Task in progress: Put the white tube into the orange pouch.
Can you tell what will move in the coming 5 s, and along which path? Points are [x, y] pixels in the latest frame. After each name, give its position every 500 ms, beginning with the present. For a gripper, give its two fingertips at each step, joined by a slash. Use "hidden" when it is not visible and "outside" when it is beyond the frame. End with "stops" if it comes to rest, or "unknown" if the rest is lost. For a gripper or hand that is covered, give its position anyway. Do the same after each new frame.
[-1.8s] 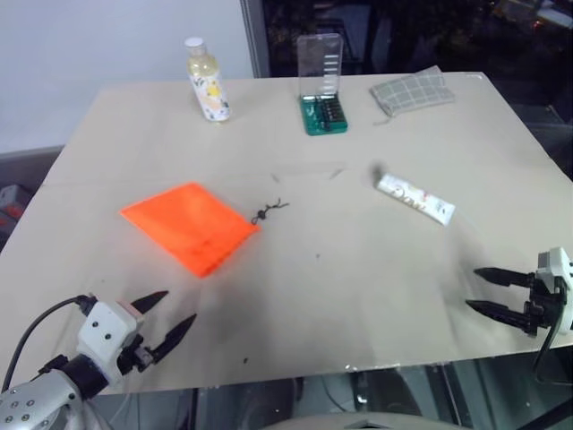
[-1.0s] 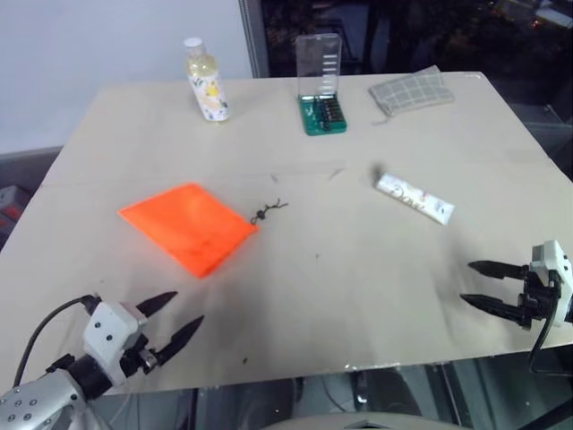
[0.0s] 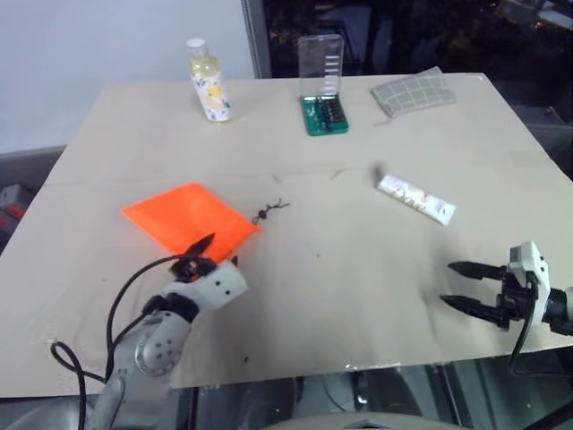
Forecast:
orange drawstring pouch: [192, 226] [193, 219] [193, 219] [192, 219] [189, 218] [192, 221] [204, 225] [209, 228] [195, 238] [196, 246] [199, 249]
white Dove tube: [415, 199] [420, 200] [419, 198] [413, 197] [401, 197] [347, 211] [292, 221] [234, 233] hidden [226, 248] [230, 252]
left gripper: [215, 233]/[236, 255] [207, 234]/[222, 250] [213, 233]/[223, 242] [223, 233]/[228, 238] [226, 228]/[229, 230] [233, 222]/[235, 224] [246, 225]/[248, 228] [259, 228]/[261, 231] [246, 239]/[249, 242] [242, 240]/[244, 243] [240, 259]/[242, 261]
right gripper: [447, 265]/[439, 297] [463, 202]/[439, 224] [448, 194]/[427, 215] [431, 191]/[414, 210] [415, 196]/[402, 209] [364, 210]/[355, 222] [313, 218]/[308, 230] [256, 228]/[252, 239] [230, 234]/[227, 245] [244, 230]/[234, 261] [251, 219]/[241, 244]

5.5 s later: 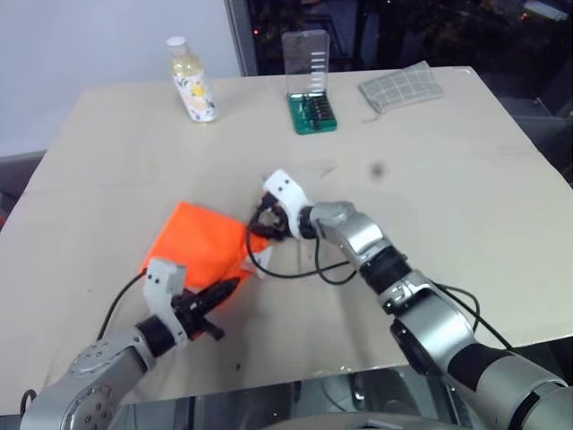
orange drawstring pouch: [201, 252] [200, 252] [201, 250] [206, 244] [213, 235] [269, 190] [326, 145] [293, 176] [278, 189] stops
white Dove tube: [234, 256] [231, 254] [228, 250] [228, 243] [227, 236] hidden hidden hidden hidden hidden hidden
left gripper: [237, 278]/[240, 279] [235, 278]/[238, 280] [231, 273]/[237, 275] [222, 258]/[244, 266] [227, 208]/[251, 220] [240, 150]/[263, 158] [252, 91]/[275, 95] [286, 59]/[307, 69] [302, 70]/[314, 76] [310, 101]/[316, 105] [320, 148]/[324, 152]
right gripper: [258, 208]/[248, 228] [257, 206]/[253, 217] [263, 193]/[261, 196] [268, 178]/[266, 181] [261, 150]/[259, 151] [280, 75]/[278, 76] [300, 0]/[298, 0] [278, 22]/[276, 25] [269, 40]/[267, 44] [281, 70]/[279, 73] [298, 116]/[296, 119]

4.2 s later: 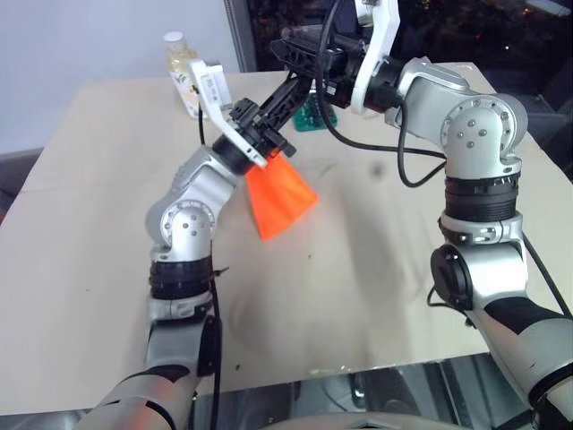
orange drawstring pouch: [278, 190] [277, 191] [275, 191] [275, 192] [273, 191] [271, 193] [273, 209] [273, 213] [275, 217] stops
left gripper: [304, 73]/[312, 77] [314, 120]/[319, 124] [324, 167]/[327, 170] [332, 191]/[334, 194] [331, 199]/[333, 202] [326, 183]/[329, 186] [309, 168]/[312, 171] [314, 182]/[317, 185] [315, 209]/[317, 212] [308, 208]/[310, 211] [302, 208]/[304, 211]
right gripper: [271, 42]/[269, 46] [288, 88]/[286, 91] [304, 134]/[302, 137] [305, 172]/[303, 175] [299, 188]/[297, 192] [343, 193]/[332, 211] [339, 162]/[324, 183] [307, 156]/[292, 184] [300, 174]/[284, 190] [307, 178]/[293, 197] [314, 182]/[303, 204]

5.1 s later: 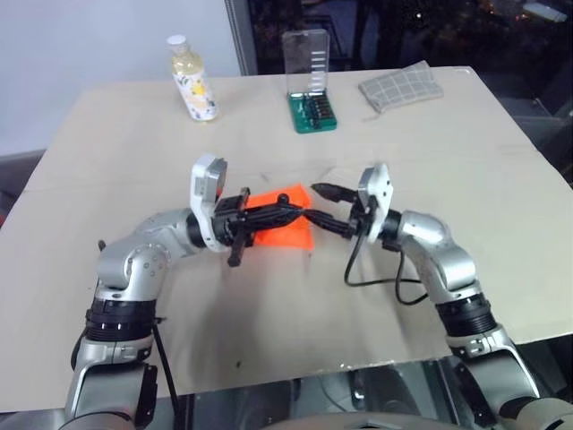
orange drawstring pouch: [277, 219] [277, 219] [278, 219] [278, 219] [278, 219] [282, 216] [287, 212] [288, 210] [285, 211] [285, 211] [288, 207]
left gripper: [302, 208]/[304, 211] [301, 205]/[303, 208] [300, 201]/[302, 205] [298, 203]/[299, 206] [295, 204]/[297, 207] [295, 184]/[301, 197] [295, 158]/[307, 184] [295, 127]/[316, 161] [294, 113]/[312, 137] [293, 113]/[299, 124] [290, 122]/[296, 133]
right gripper: [310, 185]/[300, 211] [298, 185]/[289, 213] [286, 185]/[279, 214] [283, 177]/[277, 198] [283, 168]/[280, 173] [294, 133]/[291, 137] [301, 103]/[299, 107] [297, 97]/[295, 101] [289, 105]/[286, 109] [291, 106]/[288, 111] [303, 84]/[300, 88]

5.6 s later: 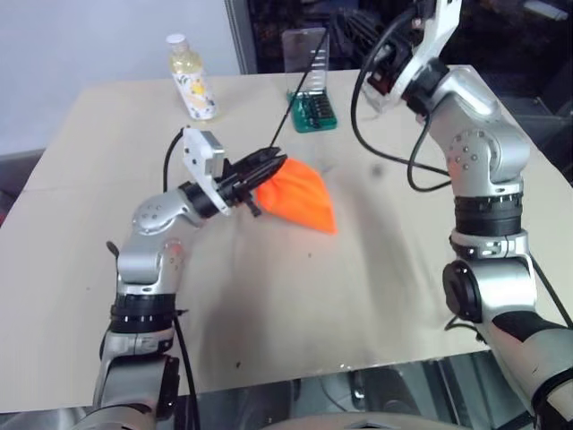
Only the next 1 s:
orange drawstring pouch: [296, 193] [284, 194] [265, 219]
left gripper: [280, 148]/[287, 156] [283, 131]/[290, 140] [240, 189]/[257, 207]
right gripper: [337, 13]/[334, 17] [353, 0]/[351, 0] [413, 88]/[395, 95]

